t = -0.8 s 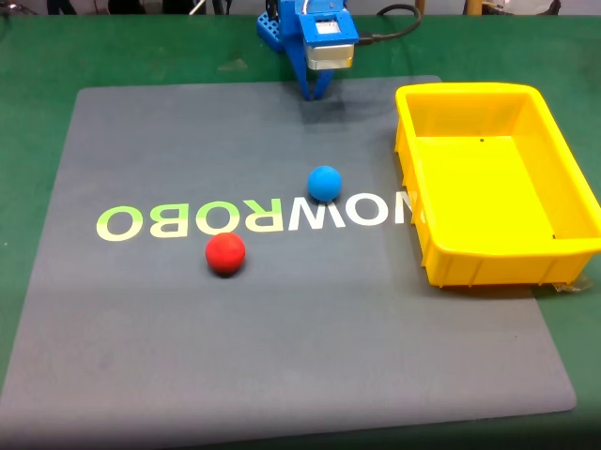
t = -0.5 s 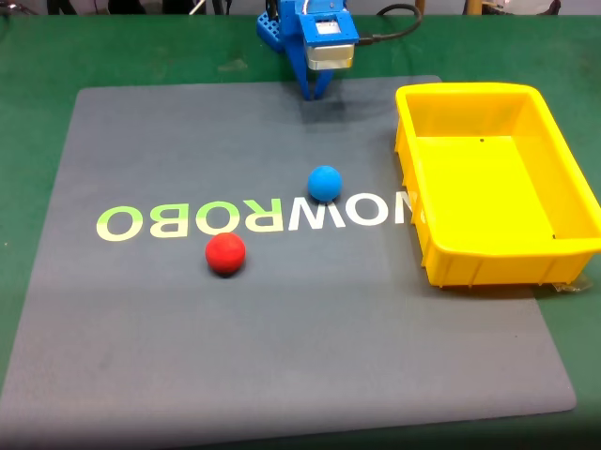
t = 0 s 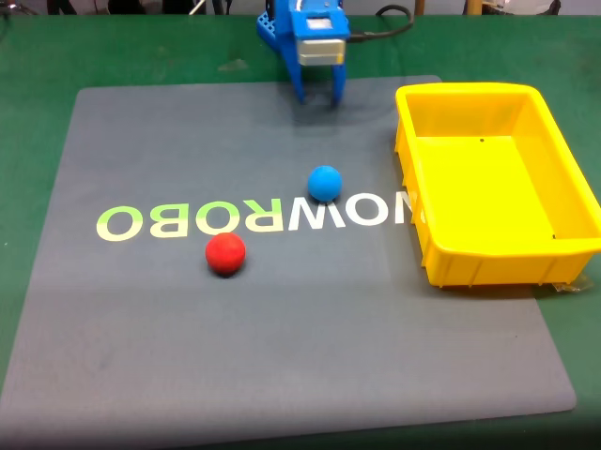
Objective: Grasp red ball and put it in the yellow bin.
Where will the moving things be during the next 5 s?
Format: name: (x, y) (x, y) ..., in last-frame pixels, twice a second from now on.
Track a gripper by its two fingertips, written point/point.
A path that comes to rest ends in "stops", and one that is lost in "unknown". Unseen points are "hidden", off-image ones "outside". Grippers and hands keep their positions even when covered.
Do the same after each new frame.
red ball: (225, 253) (225, 253) (225, 253) (225, 253) (225, 253) (225, 253) (222, 253) (310, 202) (421, 138) (532, 75) (537, 119)
blue gripper: (302, 102)/(336, 104) (270, 74)/(339, 76) (207, 142)/(285, 148) (186, 207)/(262, 214) (184, 235)/(258, 243) (188, 256)/(256, 262) (201, 269)/(243, 274) (295, 223)/(329, 224) (409, 163)/(442, 159) (523, 103)/(554, 94) (536, 98)/(587, 75)

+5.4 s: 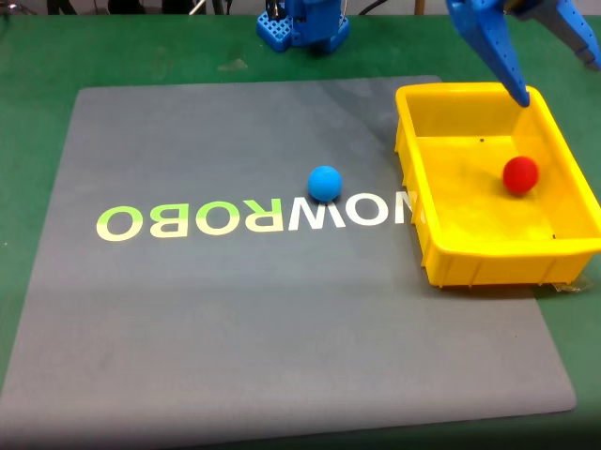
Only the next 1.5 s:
red ball: (520, 175) (518, 172) (514, 168) (511, 166)
blue gripper: (526, 106)/(598, 69) (390, 93)/(423, 78) (300, 95)/(310, 94) (292, 102)/(301, 101)

